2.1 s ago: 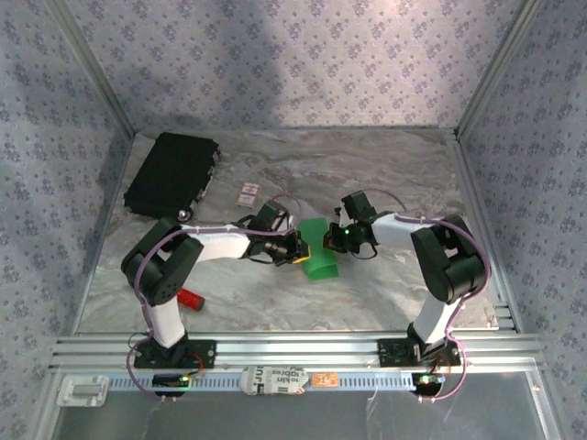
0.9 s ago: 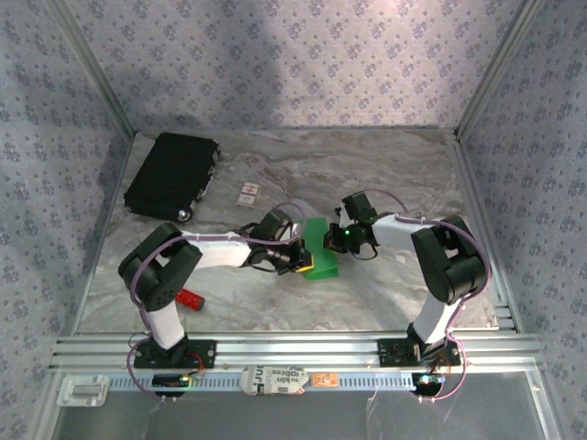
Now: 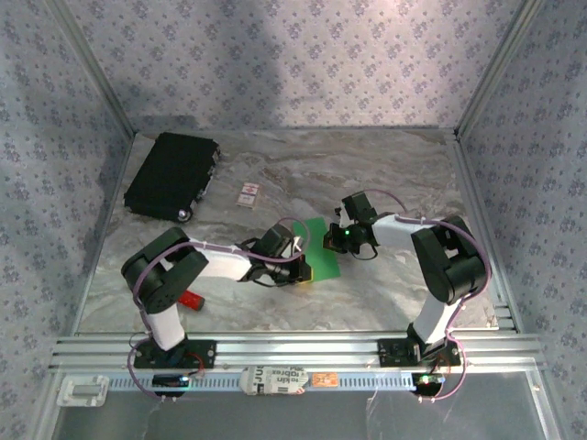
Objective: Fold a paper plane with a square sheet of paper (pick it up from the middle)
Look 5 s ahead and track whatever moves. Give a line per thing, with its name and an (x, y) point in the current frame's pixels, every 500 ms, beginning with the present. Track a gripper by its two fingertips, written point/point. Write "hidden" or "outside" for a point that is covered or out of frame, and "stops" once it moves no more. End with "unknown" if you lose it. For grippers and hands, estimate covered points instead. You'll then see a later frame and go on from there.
robot's left gripper: (311, 280)/(311, 280) (306, 285)/(307, 285) (302, 242)/(303, 242) (308, 225)/(309, 224) (310, 227)/(311, 226) (310, 227)/(311, 226) (310, 227)/(311, 226) (310, 227)/(311, 226) (311, 227)/(312, 227) (311, 227)/(313, 226) (306, 221)/(316, 216)
robot's right gripper: (325, 247)/(326, 247) (326, 246)/(326, 246) (333, 237)/(333, 237) (340, 255)/(342, 256) (337, 263)/(342, 266) (333, 267)/(341, 271) (331, 266)/(339, 271) (326, 260)/(333, 265) (327, 253)/(332, 258) (329, 252)/(331, 253) (328, 249)/(328, 249)

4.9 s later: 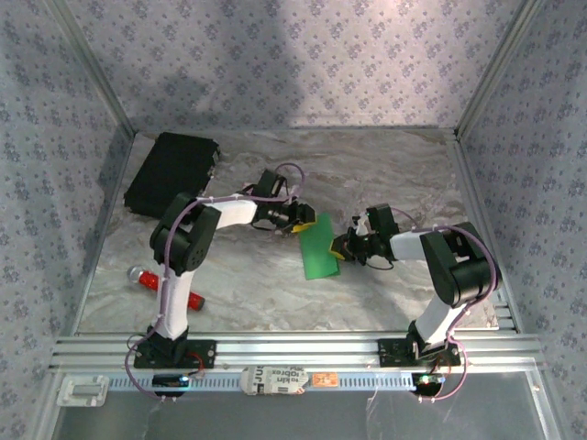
robot's left gripper: (308, 227)/(316, 222) (297, 225)/(308, 221) (292, 236)/(306, 233) (309, 260)/(324, 269) (320, 262)/(336, 281) (317, 257)/(331, 273) (321, 259)/(328, 267) (326, 263)/(326, 263) (333, 264)/(333, 264) (331, 266)/(331, 266) (329, 267)/(329, 267)
robot's right gripper: (329, 250)/(329, 250) (327, 248)/(328, 249) (328, 245)/(330, 247) (328, 245)/(330, 246) (328, 241)/(329, 243) (328, 241)/(329, 243) (328, 242)/(329, 243) (331, 239)/(333, 242) (348, 236)/(353, 241) (349, 248)/(349, 248) (339, 263)/(339, 263)

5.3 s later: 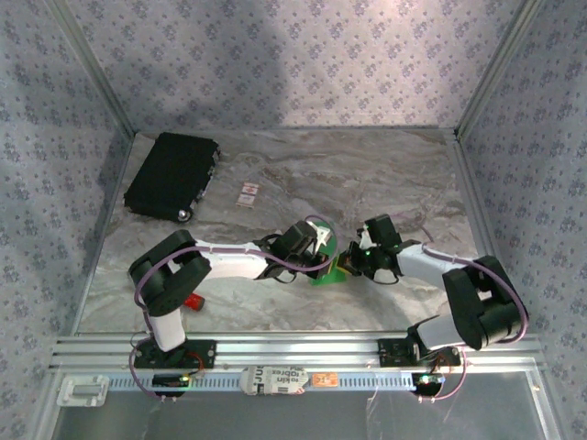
robot's left gripper: (329, 266)/(329, 266) (322, 265)/(322, 265) (317, 262)/(317, 262) (315, 261)/(316, 261) stops

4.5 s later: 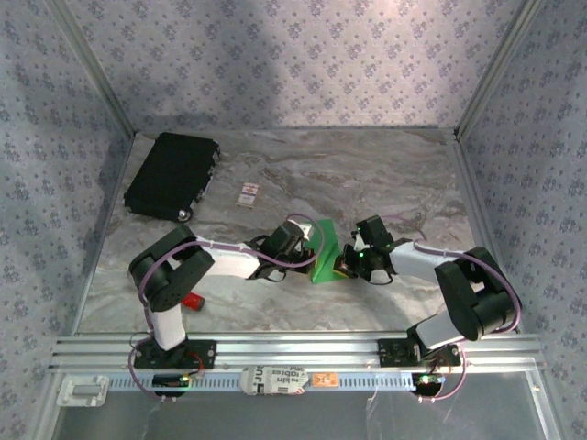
robot's right gripper: (335, 269)/(335, 269) (335, 269)/(335, 269) (335, 269)/(335, 269) (335, 269)/(335, 269) (337, 263)/(337, 263) (324, 254)/(325, 254) (324, 258)/(324, 258) (327, 254)/(327, 254) (332, 251)/(332, 251) (338, 245)/(338, 246) (343, 243)/(344, 243)

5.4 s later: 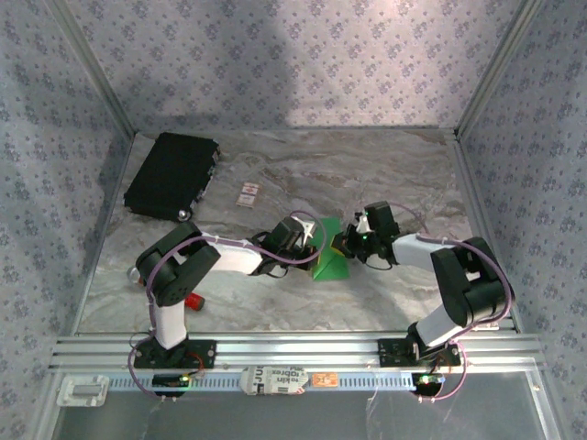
robot's left gripper: (317, 258)/(317, 258) (317, 258)/(318, 258) (317, 258)/(318, 258) (317, 258)/(318, 258) (317, 258)/(318, 258) (317, 258)/(318, 258) (317, 258)/(318, 258) (317, 258)/(318, 258) (317, 257)/(320, 257) (301, 249)/(311, 250) (321, 259)/(324, 259)
robot's right gripper: (331, 246)/(331, 246) (329, 255)/(329, 255) (336, 249)/(337, 249) (339, 242)/(339, 242) (339, 244)/(339, 244) (333, 243)/(333, 243) (328, 256)/(328, 256) (327, 253)/(327, 253) (326, 259)/(326, 259) stops

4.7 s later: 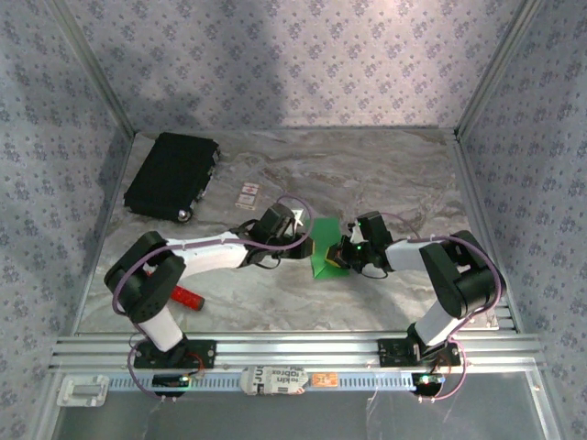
robot's left gripper: (309, 248)/(312, 248) (323, 267)/(325, 266) (324, 269)/(326, 269) (325, 270)/(326, 270) (322, 274)/(322, 274) (320, 277)/(320, 277) (320, 273)/(320, 273) stops

